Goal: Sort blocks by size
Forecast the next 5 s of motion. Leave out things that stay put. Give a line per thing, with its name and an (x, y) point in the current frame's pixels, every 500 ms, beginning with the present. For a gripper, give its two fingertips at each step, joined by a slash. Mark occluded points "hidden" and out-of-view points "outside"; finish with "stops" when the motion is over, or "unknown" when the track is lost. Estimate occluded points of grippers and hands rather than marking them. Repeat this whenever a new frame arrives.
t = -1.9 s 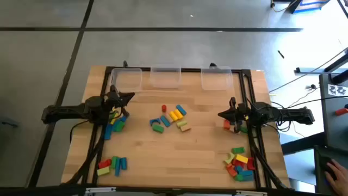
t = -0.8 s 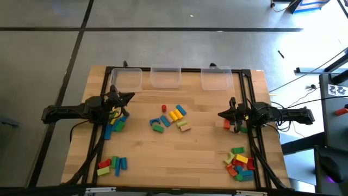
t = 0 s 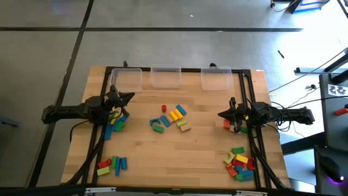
robot's left gripper: (135, 94)/(135, 94) (135, 94)/(135, 94) (135, 94)/(135, 94) (134, 93)/(135, 93) (136, 96)/(136, 96) (144, 95)/(144, 96) (160, 104)/(160, 104) (166, 108)/(166, 109) (162, 105)/(164, 112) (162, 107)/(165, 114) (162, 103)/(166, 109)
robot's right gripper: (218, 115)/(218, 114) (218, 115)/(218, 114) (218, 114)/(218, 114) (218, 114)/(218, 113) (218, 107)/(218, 107) (214, 105)/(214, 105) (211, 105)/(211, 105) (207, 106)/(207, 106) (204, 110)/(205, 104) (202, 109)/(204, 103) (202, 108)/(204, 102)

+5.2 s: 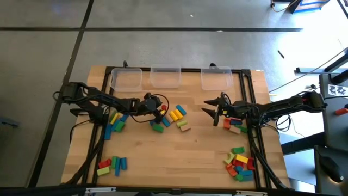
red cylinder block: (164, 108) (164, 108) (164, 106) (166, 95) (161, 74) hidden hidden (157, 81) stops
robot's left gripper: (163, 103)/(166, 109) (164, 103)/(168, 109) (166, 104)/(167, 107) (168, 90)/(170, 94) (162, 71)/(165, 74) (160, 71)/(162, 74) (160, 71)/(163, 76) (164, 75)/(167, 81) (169, 104)/(169, 111) (169, 115)/(167, 122) (170, 114)/(168, 120)

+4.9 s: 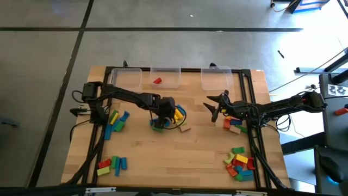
natural wood cylinder block: hidden hidden hidden hidden (172, 80) (170, 73) (169, 73) hidden hidden (170, 86) (170, 85)
yellow cylinder block: (173, 116) (174, 116) (176, 115) (176, 115) (173, 117) (170, 122) (169, 122) (169, 122) (169, 122) (169, 122) hidden
yellow cylinder block: (178, 114) (179, 114) (180, 113) (180, 113) (178, 115) (175, 117) stops
robot's left gripper: (170, 114)/(168, 120) (170, 115)/(168, 121) (169, 115)/(168, 120) (168, 112)/(167, 116) (170, 76)/(171, 81) (168, 75)/(169, 79) (166, 74)/(169, 79) (169, 78)/(171, 85) (167, 107)/(166, 114) (171, 123)/(168, 129) (169, 119)/(166, 125)

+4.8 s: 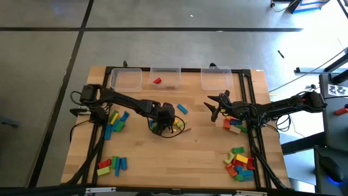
yellow cylinder block: hidden hidden hidden (172, 120) (173, 102) (171, 73) (171, 71) (171, 71) (170, 74) stops
robot's left gripper: (170, 119)/(168, 125) (168, 119)/(166, 125) (168, 120)/(166, 124) (169, 118)/(167, 122) (171, 98)/(170, 103) (169, 74)/(170, 78) (169, 71)/(171, 74) (169, 71)/(171, 75) (169, 72)/(172, 78) (176, 95)/(176, 102) (177, 110)/(174, 116)

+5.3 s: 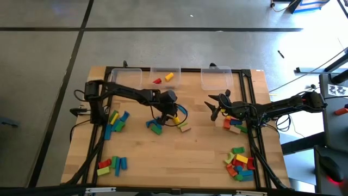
yellow cylinder block: (176, 118) (177, 118) (177, 116) (178, 99) (170, 74) (164, 69) (163, 70) (162, 72) (160, 72) hidden (158, 72)
robot's left gripper: (176, 113)/(173, 119) (177, 116)/(174, 122) (176, 114)/(175, 118) (177, 97)/(176, 102) (167, 71)/(168, 76) (160, 69)/(163, 72) (160, 70)/(163, 74) (160, 71)/(162, 75) (158, 71)/(162, 77) (166, 81)/(169, 88) (174, 100)/(176, 107)

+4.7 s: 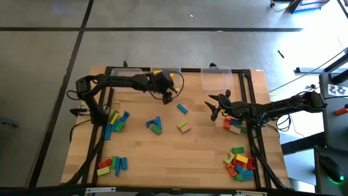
light green block: (182, 124) (182, 124) (182, 124) (182, 124) (182, 125) (178, 113) (170, 80) (167, 77) stops
robot's left gripper: (169, 88)/(172, 94) (176, 106)/(178, 114) (180, 116)/(182, 124) (180, 118)/(182, 125) (181, 120)/(180, 124) (176, 109)/(176, 114) (166, 78)/(168, 82) (161, 75)/(163, 78) (160, 74)/(164, 80) (164, 78)/(167, 85) (162, 86)/(165, 94)

